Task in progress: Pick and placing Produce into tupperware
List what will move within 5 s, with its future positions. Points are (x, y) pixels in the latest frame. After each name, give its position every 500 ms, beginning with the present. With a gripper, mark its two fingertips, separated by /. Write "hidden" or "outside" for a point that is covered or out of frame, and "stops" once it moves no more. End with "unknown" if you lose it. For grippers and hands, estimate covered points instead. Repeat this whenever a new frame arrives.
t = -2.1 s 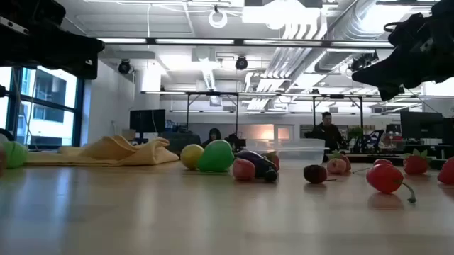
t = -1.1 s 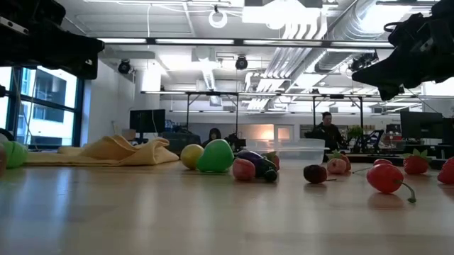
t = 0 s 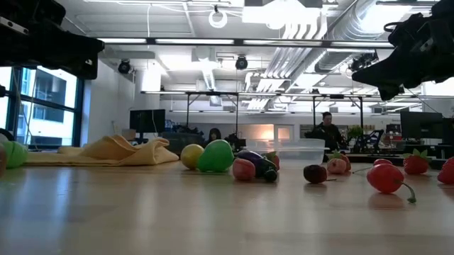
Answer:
robot's left gripper: (103, 47)/(103, 47) (103, 47)/(103, 47) (103, 47)/(103, 47) (108, 47)/(108, 47) (112, 48)/(112, 48) outside (118, 11)/(118, 11) (147, 35)/(147, 35) (158, 69)/(158, 69) (154, 77)/(154, 77) (155, 76)/(155, 76)
robot's right gripper: (352, 80)/(352, 80) (352, 80)/(352, 80) (352, 80)/(352, 80) (352, 80)/(352, 80) (349, 52)/(349, 52) outside (352, 44)/(352, 44) (323, 84)/(323, 84) (284, 139)/(284, 139) (268, 166)/(268, 166) (260, 166)/(260, 166)

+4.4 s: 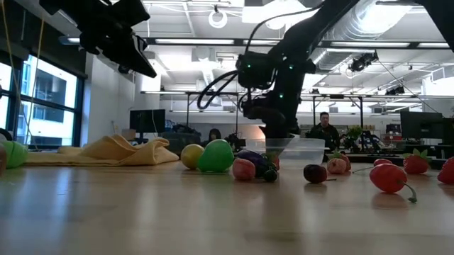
clear plastic container: (285, 152) (281, 152) (276, 152) (275, 152) (271, 152) (266, 152) stops
robot's left gripper: (154, 77)/(154, 77) (155, 76)/(155, 76) (155, 76)/(155, 76) (156, 76)/(156, 76) (158, 74)/(158, 74) (158, 74)/(158, 74) (157, 75)/(157, 75) (157, 75)/(157, 75) (155, 68)/(155, 68) (149, 40)/(149, 40) (145, 56)/(145, 55)
robot's right gripper: (269, 165)/(269, 165) (262, 167)/(262, 167) (263, 164)/(263, 164) (249, 158)/(249, 158) (236, 149)/(236, 149) (234, 146)/(234, 146) (260, 102)/(260, 102) (337, 63)/(337, 63) (378, 72)/(378, 72) (373, 43)/(373, 43) (376, 35)/(376, 35)

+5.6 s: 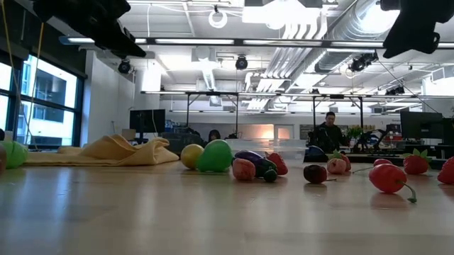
robot's right gripper: (384, 49)/(385, 59) (401, 70)/(412, 74) (417, 112)/(433, 112) (413, 152)/(432, 154) (413, 149)/(434, 151) (403, 147)/(424, 149) (405, 157)/(427, 159) (403, 162)/(426, 165) (398, 162)/(436, 167) (400, 169)/(438, 173) (400, 169)/(422, 172)

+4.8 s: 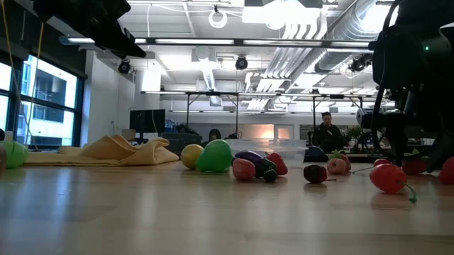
red toy strawberry: (414, 164) (410, 162) (389, 140) (317, 98) (274, 94) (271, 146) (271, 150) (272, 154) stops
robot's right gripper: (399, 168)/(428, 172) (400, 169)/(419, 171) (374, 142)/(390, 143) (290, 62)/(300, 64) (264, 114)/(271, 116) (265, 151)/(271, 151) (269, 153)/(276, 152) (269, 149)/(277, 149) (295, 85)/(303, 87) (337, 89)/(348, 89) (325, 103)/(331, 103)

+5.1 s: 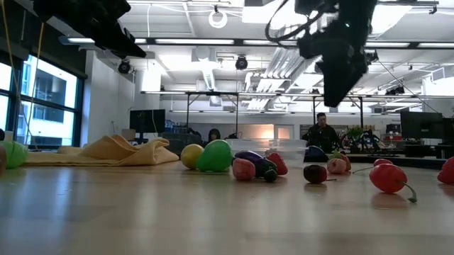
red toy strawberry: (340, 162) (340, 162) (340, 162) (340, 162) (342, 162) (345, 161) (348, 161) (346, 163) (346, 163) (327, 135) (299, 111)
robot's right gripper: (328, 109)/(334, 110) (340, 141)/(350, 143) (333, 146)/(348, 150) (332, 162)/(347, 163) (327, 167)/(343, 168) (331, 168)/(344, 169) (338, 170)/(348, 170) (339, 170)/(347, 170) (339, 170)/(346, 170) (328, 148)/(335, 150) (285, 98)/(291, 103)

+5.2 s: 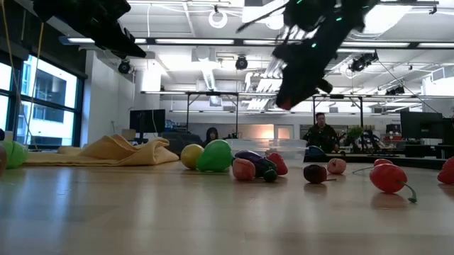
red toy strawberry: (285, 103) (276, 145) (277, 151) (278, 157) stops
small pink toy fruit: (336, 166) (336, 166) (336, 166) (336, 166) (336, 166) (336, 166) (336, 166) (336, 166) (329, 156) (311, 129) (294, 102)
robot's right gripper: (278, 109)/(284, 111) (271, 149)/(277, 148) (274, 153)/(281, 152) (273, 138)/(281, 137) (313, 109)/(323, 115) (330, 151)/(339, 154) (332, 161)/(342, 163) (334, 175)/(344, 174) (333, 174)/(340, 173) (333, 174)/(337, 173) (310, 135)/(314, 136)

